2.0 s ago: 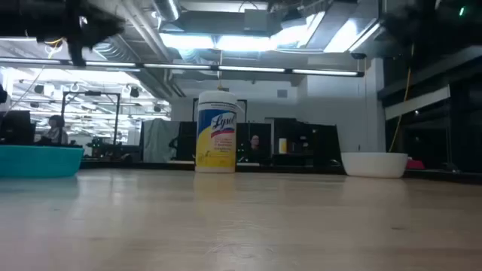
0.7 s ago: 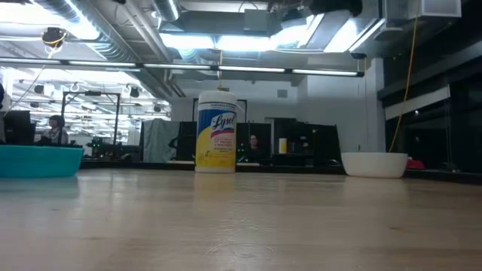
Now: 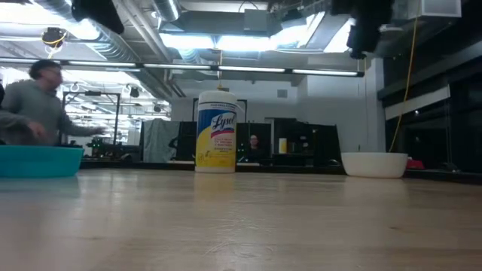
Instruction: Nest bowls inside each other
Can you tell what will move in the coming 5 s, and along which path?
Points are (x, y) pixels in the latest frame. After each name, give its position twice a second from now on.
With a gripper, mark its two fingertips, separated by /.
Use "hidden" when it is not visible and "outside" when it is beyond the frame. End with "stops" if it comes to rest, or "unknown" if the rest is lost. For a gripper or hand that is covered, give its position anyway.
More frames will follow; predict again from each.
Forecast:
robot's left gripper: (122, 34)/(122, 32) (138, 44)/(140, 40) (146, 53)/(149, 49) (158, 56)/(161, 51) (163, 56)/(166, 52) (163, 56)/(166, 51) (163, 57)/(165, 52) (163, 59)/(165, 54) stops
robot's right gripper: (358, 52)/(357, 58) outside outside outside outside outside outside outside outside outside (383, 135)/(384, 135)

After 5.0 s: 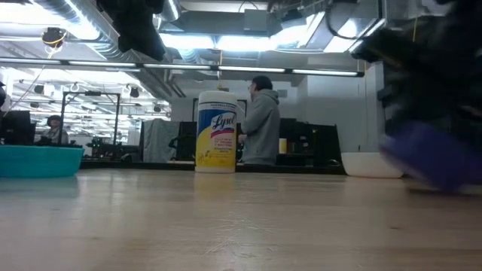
purple bowl: (435, 157) (328, 123) (336, 126) (364, 141) hidden hidden hidden hidden hidden hidden hidden
robot's left gripper: (161, 60)/(163, 55) (162, 60)/(164, 55) (162, 60)/(164, 55) (162, 60)/(165, 55) (164, 59)/(167, 54) (164, 59)/(167, 54) (164, 61)/(167, 56) (173, 54)/(176, 49) stops
robot's right gripper: (383, 135)/(384, 135) (311, 105)/(311, 105) (322, 115)/(323, 116) (350, 134)/(350, 134) (365, 138)/(365, 138) (354, 139)/(363, 141) (331, 116)/(339, 120) (317, 56)/(319, 73) outside/(462, 18) outside outside

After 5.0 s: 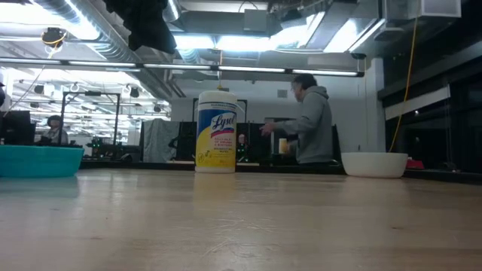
robot's left gripper: (174, 53)/(176, 47) (174, 58)/(176, 52) (176, 64)/(178, 59) (178, 68)/(180, 63) (180, 66)/(181, 61) (180, 66)/(181, 61) (180, 66)/(181, 61) (180, 66)/(181, 61) (182, 65)/(183, 60) (185, 64)/(187, 59) (189, 61)/(191, 57)
robot's right gripper: outside outside outside outside outside outside outside outside (450, 109)/(451, 110) (343, 112)/(343, 112) (361, 115)/(361, 115)

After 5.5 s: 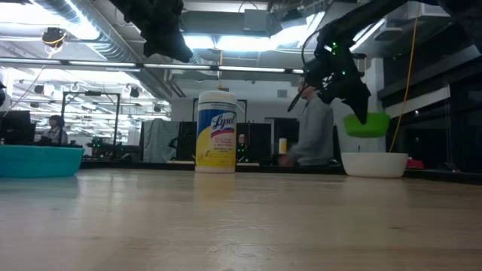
green bowl: (367, 125) (368, 138) (379, 151) hidden hidden hidden hidden hidden hidden hidden hidden
teal bowl: (38, 161) (38, 161) (38, 161) (38, 161) (38, 161) (38, 161) (38, 161) (38, 161) (38, 159) (44, 157) (57, 160)
robot's left gripper: (188, 62)/(191, 57) (188, 62)/(191, 58) (188, 62)/(191, 58) (188, 62)/(191, 58) (188, 62)/(191, 58) (188, 62)/(191, 58) (89, 82)/(87, 76) (69, 112)/(72, 108) (54, 137)/(57, 134) (53, 154)/(58, 152) (68, 137)/(72, 136)
robot's right gripper: (365, 123)/(365, 123) (361, 138)/(361, 138) (384, 154)/(384, 154) (375, 153)/(375, 153) (372, 153)/(376, 153) (325, 91)/(333, 98) outside outside outside outside outside

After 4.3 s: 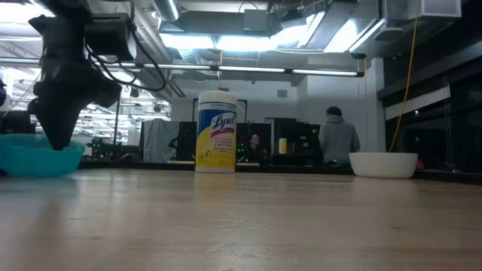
teal bowl: (38, 156) (52, 159) (59, 161) (59, 161) (59, 161) (147, 68) hidden hidden hidden hidden hidden
robot's left gripper: (58, 148)/(63, 145) (53, 152)/(58, 150) (64, 131)/(68, 130) (73, 140)/(77, 138) (64, 159)/(67, 159) (143, 107)/(143, 107) outside outside outside outside outside

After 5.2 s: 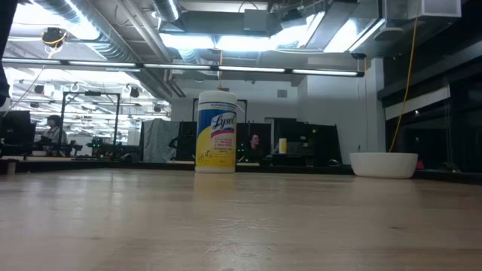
teal bowl: hidden hidden hidden hidden hidden hidden hidden (246, 2) (289, 44) (332, 86) (367, 120)
robot's left gripper: outside outside outside outside outside outside outside (195, 73)/(197, 70) (165, 68)/(168, 65) (147, 47)/(149, 45) (134, 32)/(136, 30)
robot's right gripper: outside outside outside outside outside outside outside outside (309, 87)/(309, 87) (350, 118)/(350, 118) (360, 121)/(360, 121)

